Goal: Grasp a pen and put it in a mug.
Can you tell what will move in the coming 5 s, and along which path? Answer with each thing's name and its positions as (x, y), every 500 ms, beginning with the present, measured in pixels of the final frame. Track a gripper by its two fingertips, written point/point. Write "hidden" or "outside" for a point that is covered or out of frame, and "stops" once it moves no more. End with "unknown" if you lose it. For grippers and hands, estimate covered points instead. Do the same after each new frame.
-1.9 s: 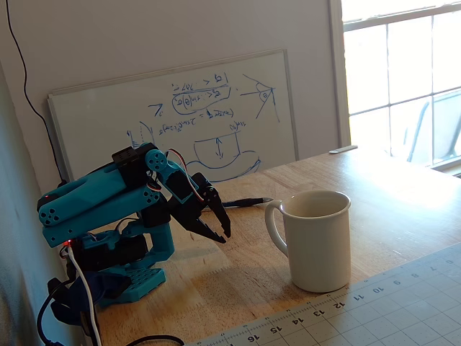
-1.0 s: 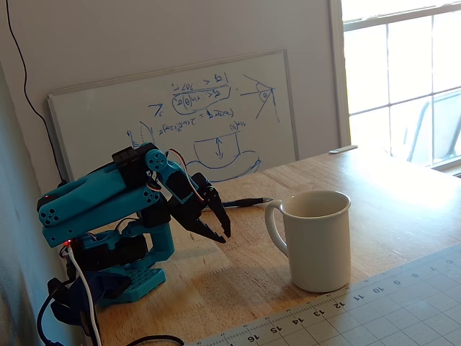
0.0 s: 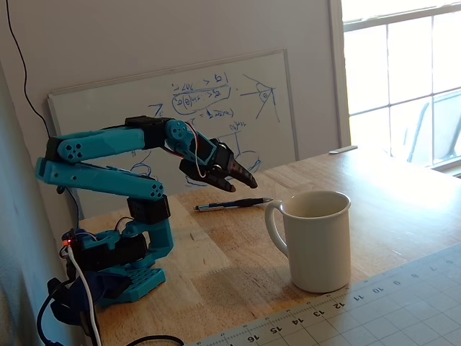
black and silver pen: (235, 204) (235, 204) (235, 204) (235, 204) (235, 204) (235, 204) (235, 204) (232, 203) (240, 183) (266, 138) (288, 102)
black robot gripper: (233, 190)/(256, 187) (241, 189)/(254, 187) (248, 187)/(253, 188) (245, 197)/(251, 201) (242, 201)/(249, 206) (242, 200)/(250, 205) (241, 203)/(249, 211) (239, 201)/(243, 205) (248, 180)/(250, 182) (272, 131)/(274, 133) (292, 93)/(294, 95)

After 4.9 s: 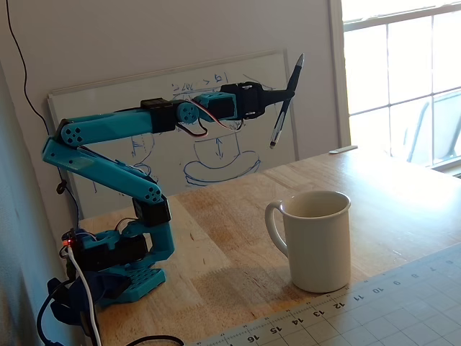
black and silver pen: (287, 101) (291, 104) (295, 107) (306, 136) (312, 180) (316, 228) (316, 237) stops
black robot gripper: (292, 92)/(294, 94) (294, 96)/(296, 98) (296, 99)/(298, 102) (307, 130)/(309, 132) (313, 136)/(316, 138) (315, 121)/(319, 123) (297, 141)/(300, 141) (273, 169)/(276, 167) (249, 197)/(251, 192) (241, 211)/(243, 207) (232, 225)/(236, 221)

